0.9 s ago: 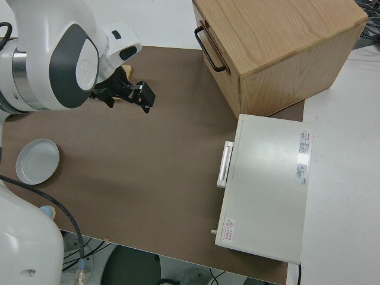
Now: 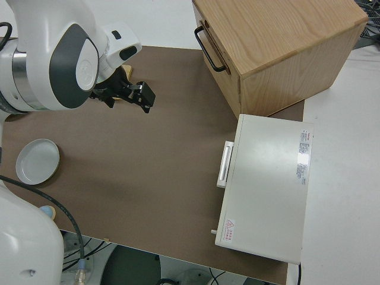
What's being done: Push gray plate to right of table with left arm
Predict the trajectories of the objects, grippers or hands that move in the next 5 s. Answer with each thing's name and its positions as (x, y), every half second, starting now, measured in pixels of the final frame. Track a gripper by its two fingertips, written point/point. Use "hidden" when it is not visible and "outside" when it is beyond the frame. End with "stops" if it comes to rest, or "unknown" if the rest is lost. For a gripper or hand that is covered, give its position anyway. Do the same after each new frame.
gray plate: (37, 162) (37, 162) (37, 162) (37, 162) (37, 162) (37, 162) (37, 162) (38, 161) (39, 161) (41, 161) (56, 165)
left gripper: outside outside outside outside (7, 153)/(0, 163) (13, 157)/(3, 165) (19, 160)/(6, 167) (21, 161)/(11, 166) (23, 162)/(17, 166) (25, 164)/(23, 166) (39, 171)/(37, 172)

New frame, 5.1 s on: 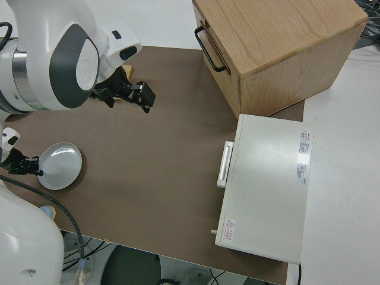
gray plate: (60, 166) (73, 167) (87, 169) (100, 170) (111, 170) (116, 170) stops
left gripper: (43, 173)/(41, 174) (56, 175)/(54, 176) (69, 177)/(67, 179) (82, 179)/(80, 180) (94, 179)/(91, 180) (98, 176)/(91, 180) (98, 170)/(84, 179) (89, 161)/(69, 171) (47, 132)/(27, 141) outside outside

